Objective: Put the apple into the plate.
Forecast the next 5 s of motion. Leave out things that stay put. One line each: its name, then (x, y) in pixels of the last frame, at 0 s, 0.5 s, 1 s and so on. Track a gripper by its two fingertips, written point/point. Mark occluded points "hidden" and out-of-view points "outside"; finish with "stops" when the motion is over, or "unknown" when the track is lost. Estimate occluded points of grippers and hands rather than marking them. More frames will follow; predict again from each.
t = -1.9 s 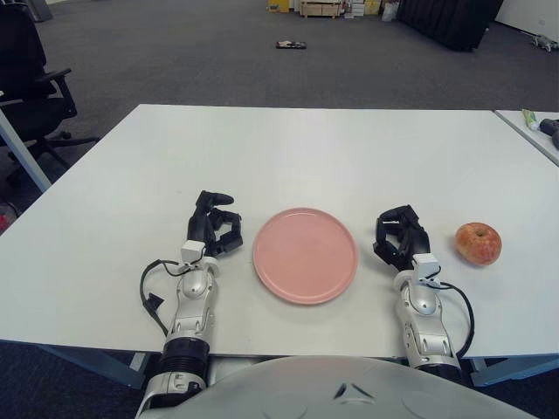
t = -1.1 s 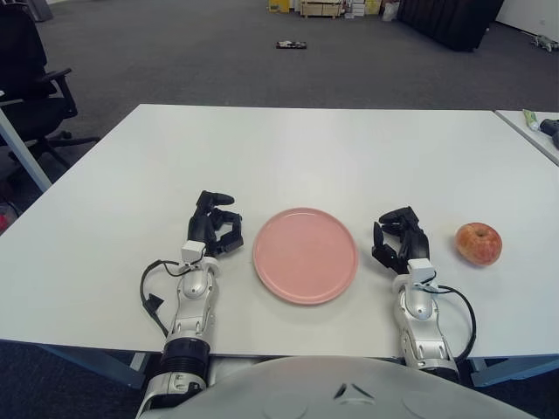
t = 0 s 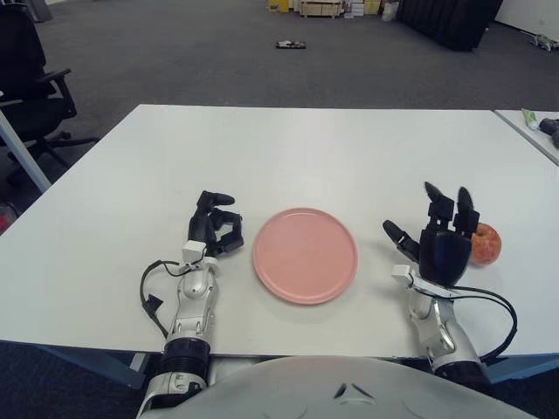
red apple: (478, 244) (478, 244) (478, 244) (481, 239) (482, 232) (479, 226) (476, 220) (468, 213) stops
right gripper: (385, 223)/(426, 182) (413, 224)/(476, 181) (446, 225)/(531, 188) (463, 225)/(555, 197) (458, 226)/(544, 200) (446, 228)/(526, 200) (434, 230)/(508, 201) (423, 226)/(491, 194) (422, 221)/(492, 187) (425, 209)/(498, 174) (430, 196)/(505, 159)

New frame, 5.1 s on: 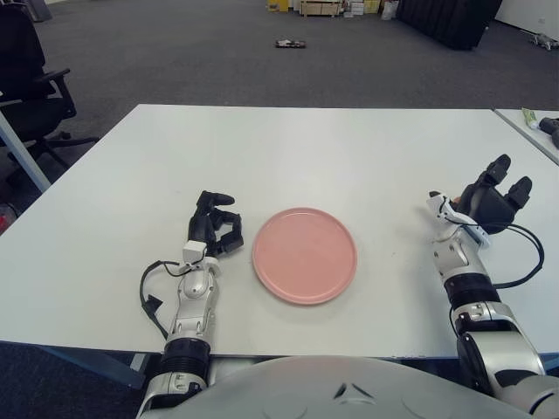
left gripper: (238, 216)/(233, 201) (237, 216)/(233, 201) (237, 216)/(232, 201) (237, 216)/(232, 201) (235, 217)/(231, 202) (232, 218)/(228, 204) (230, 218)/(225, 204) stops
right gripper: (431, 193)/(507, 156) (430, 196)/(500, 163) (430, 198)/(494, 171) (431, 200)/(487, 174) (431, 202)/(483, 178) (432, 202)/(481, 180) (435, 199)/(478, 183) (438, 197)/(474, 186) (443, 194)/(473, 186) (446, 192)/(470, 185) (445, 190)/(466, 185)

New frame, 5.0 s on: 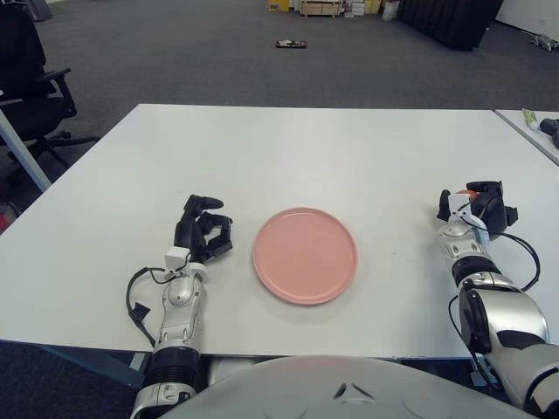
red apple: (471, 208) (470, 209) (465, 210) (456, 212) (464, 212) (461, 210) (464, 208) (466, 207) (467, 204) (468, 201) (470, 199)
right gripper: (445, 190)/(466, 185) (445, 192)/(466, 186) (449, 186)/(464, 184) (434, 167)/(448, 166) (412, 160)/(426, 157) (397, 166)/(413, 157) (410, 191)/(441, 161) (422, 216)/(470, 166) (423, 217)/(471, 169) (424, 218)/(471, 172) (426, 218)/(472, 175)

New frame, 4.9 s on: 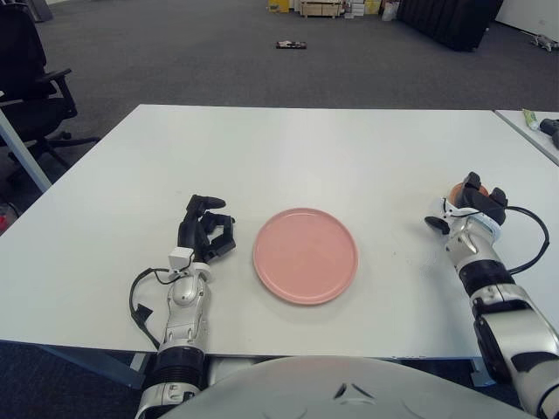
red apple: (469, 199) (472, 198) (474, 197) (476, 198) (481, 204) (486, 211) (475, 208) (470, 208) (474, 205) (467, 201) (472, 200)
right gripper: (425, 219)/(472, 175) (427, 215)/(475, 175) (429, 209)/(478, 175) (434, 204)/(480, 176) (452, 215)/(495, 193) (473, 228)/(512, 214) (471, 226)/(510, 214) (472, 225)/(510, 214) (467, 224)/(507, 210) (448, 214)/(492, 185) (459, 213)/(499, 173)

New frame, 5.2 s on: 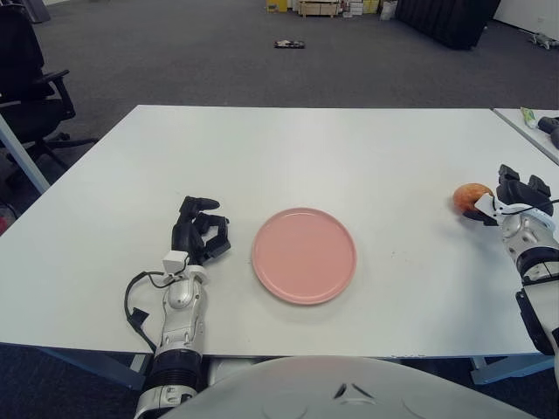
red apple: (474, 200) (473, 201) (471, 201) (470, 203) (469, 202) (469, 202) (471, 202) (472, 202) (475, 204) (480, 207) (483, 209)
right gripper: (463, 213)/(501, 168) (460, 213)/(495, 164) (458, 212)/(486, 159) (450, 211)/(468, 155) (444, 218)/(461, 165) (436, 219)/(454, 169) (436, 217)/(457, 170) (437, 213)/(461, 173) (441, 211)/(464, 178) (450, 212)/(468, 187) (454, 210)/(468, 191)

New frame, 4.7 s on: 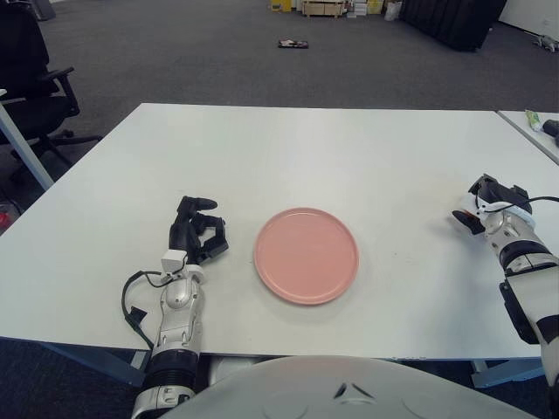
red apple: (482, 209) (483, 209) (484, 209) (485, 211) (485, 214) (485, 214) (485, 214) (486, 214) (488, 215) (491, 213) (495, 212)
right gripper: (453, 212)/(469, 191) (454, 209)/(467, 191) (455, 206)/(465, 191) (454, 195)/(465, 181) (451, 173)/(462, 158) (435, 157)/(445, 140) (426, 149)/(433, 128) (444, 175)/(447, 147) (461, 197)/(473, 148) (475, 219)/(490, 162) (483, 235)/(498, 179)

